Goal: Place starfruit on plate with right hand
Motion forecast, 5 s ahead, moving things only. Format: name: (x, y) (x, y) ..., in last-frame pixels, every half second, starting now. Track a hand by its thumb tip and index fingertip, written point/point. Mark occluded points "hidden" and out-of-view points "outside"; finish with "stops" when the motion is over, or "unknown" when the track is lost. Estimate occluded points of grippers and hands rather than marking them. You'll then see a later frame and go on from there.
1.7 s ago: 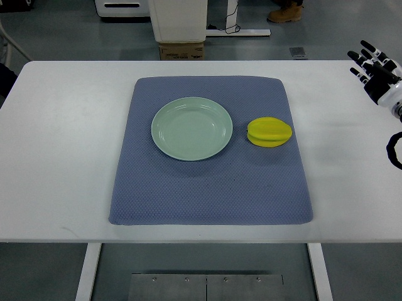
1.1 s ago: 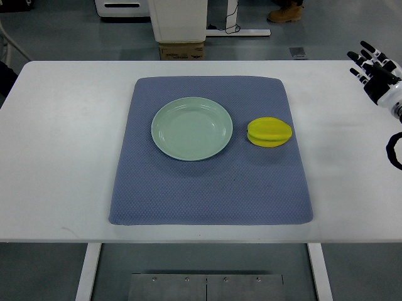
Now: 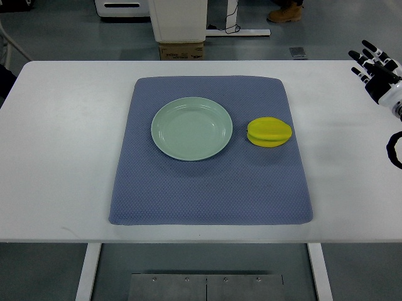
robot hand: (364, 64)/(349, 52) (360, 68)/(346, 56) (356, 71)/(342, 60) (348, 78)/(334, 66) (335, 88)/(321, 76) (321, 93)/(317, 75) (305, 104)/(313, 72) (287, 133)/(288, 95) (266, 146)/(262, 109) (265, 151)/(260, 115) (264, 151)/(260, 116)

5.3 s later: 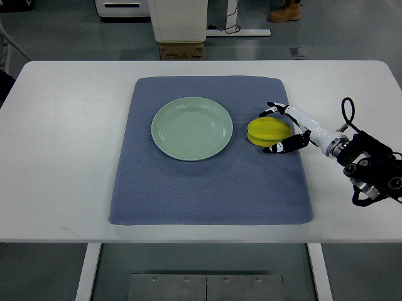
yellow starfruit: (269, 132) (269, 134) (269, 128) (260, 117) (246, 104) (222, 96) (188, 108) (192, 124) (202, 131) stops
robot hand: (263, 150)/(259, 115) (263, 147)/(258, 118) (261, 137)/(258, 111) (252, 126)/(249, 99) (237, 112)/(234, 85) (214, 105)/(209, 78) (182, 118)/(177, 90) (185, 133)/(180, 107) (188, 137)/(182, 106) (192, 103)/(193, 67) (224, 75)/(234, 44)

